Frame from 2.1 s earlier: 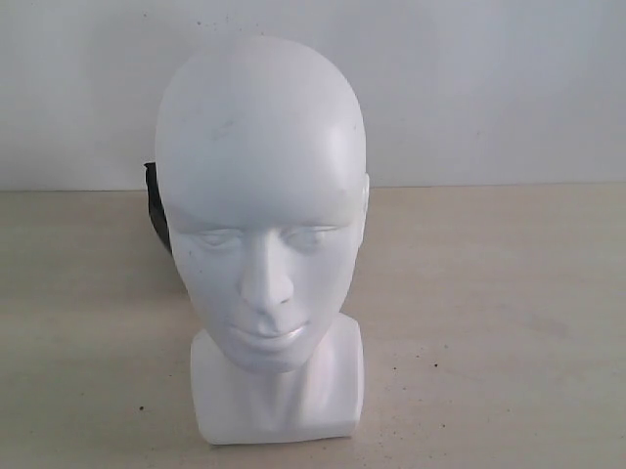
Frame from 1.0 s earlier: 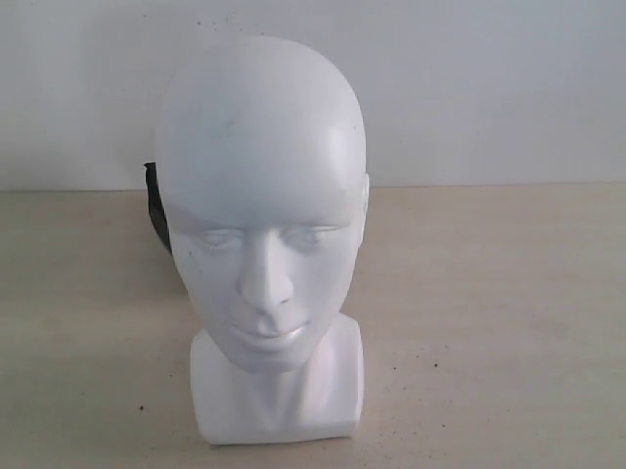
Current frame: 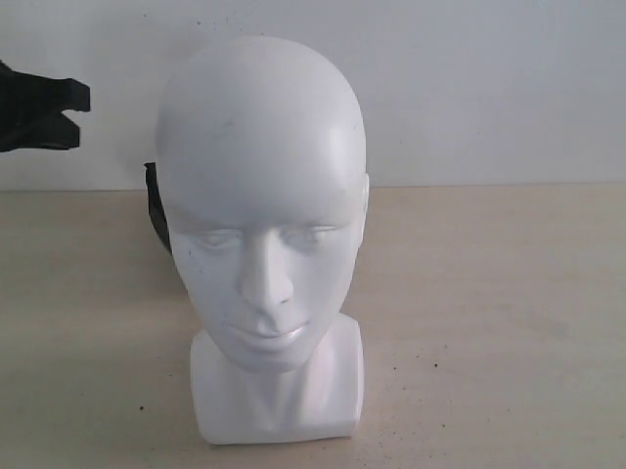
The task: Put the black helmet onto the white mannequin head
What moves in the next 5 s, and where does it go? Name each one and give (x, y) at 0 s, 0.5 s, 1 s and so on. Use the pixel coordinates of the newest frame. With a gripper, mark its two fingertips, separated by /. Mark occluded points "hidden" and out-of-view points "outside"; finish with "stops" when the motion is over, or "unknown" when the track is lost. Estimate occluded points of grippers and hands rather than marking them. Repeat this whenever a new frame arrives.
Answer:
black helmet with tinted visor: (242, 205) (242, 205) (238, 206) (229, 208) (219, 210) (159, 212) (106, 231) (79, 295) (54, 362) (42, 366) (27, 369)
black robot gripper: (89, 97)/(78, 137) (144, 115)/(131, 156) (180, 131)/(166, 170) (179, 142)/(164, 176) (179, 153)/(162, 182) (121, 131)/(106, 164) (72, 136)/(54, 171) outside outside outside outside

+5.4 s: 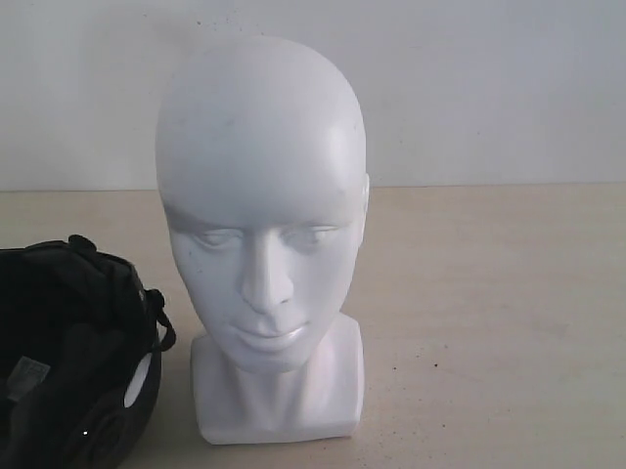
black robot gripper: outside outside (51, 376)/(24, 415) (73, 386)/(50, 420) (103, 393)/(83, 420) (106, 403)/(90, 430) (102, 440)/(86, 467) (106, 445)/(89, 467) (110, 449)/(92, 467) (123, 440)/(104, 466) (110, 432)/(92, 459)

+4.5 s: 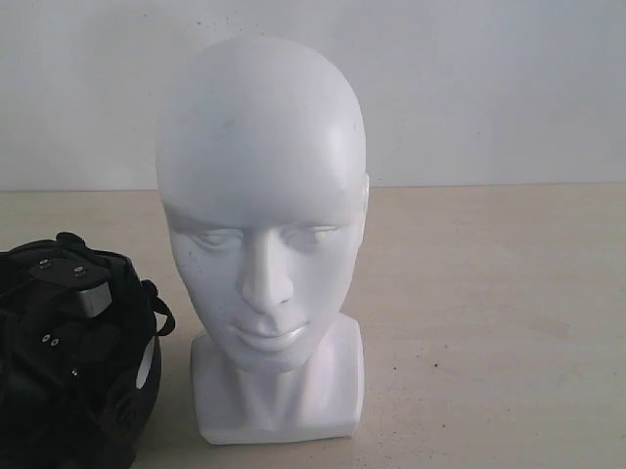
black helmet with tinted visor: (12, 369) (10, 368) (2, 379) (0, 368) (0, 256) hidden hidden hidden hidden hidden hidden
black robot gripper: (123, 440)/(104, 466) (110, 432)/(92, 459) (66, 418)/(45, 443) (72, 373)/(54, 399) (44, 249)/(25, 275) outside outside outside outside outside outside

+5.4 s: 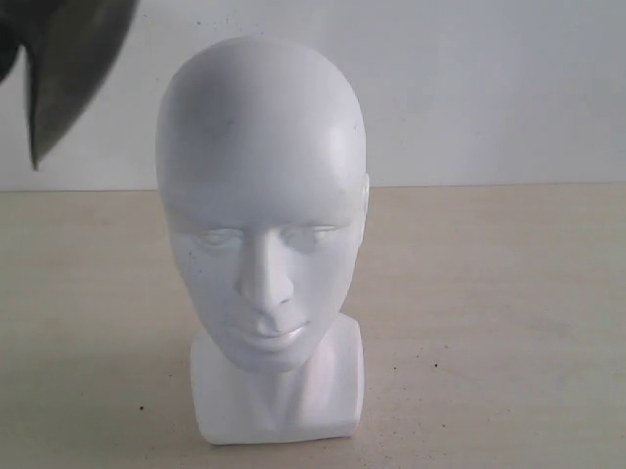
black helmet with tinted visor: (0, 0) hidden hidden hidden (430, 0) (450, 0) (428, 0) (406, 0) (384, 0) (362, 0) (344, 7)
black robot gripper: outside outside outside outside outside outside outside outside outside (201, 0)/(225, 0) (168, 0)/(195, 2)

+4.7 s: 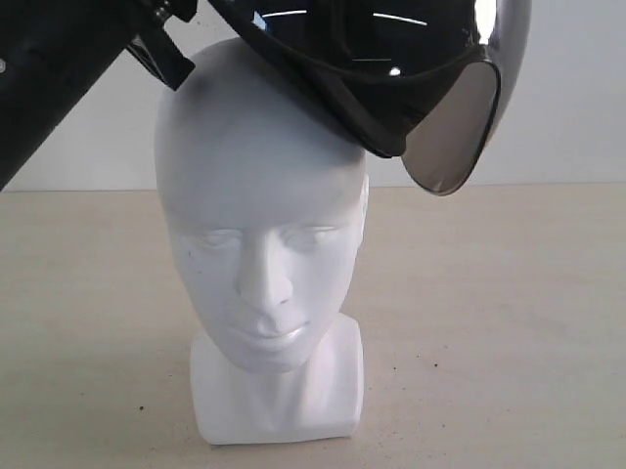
black helmet with tinted visor: (352, 0) (337, 13) (303, 49) (264, 75) (242, 87) (223, 101) (254, 128) (267, 163) stops
black robot gripper: (201, 0)/(225, 0) (140, 0)/(169, 4) (77, 0)/(109, 26) (36, 0)/(69, 42) (19, 8)/(49, 55) (2, 22)/(32, 71) (72, 50)/(95, 94) (64, 133)/(79, 154) (21, 165)/(42, 183) (18, 168)/(23, 195) (21, 169)/(6, 206)

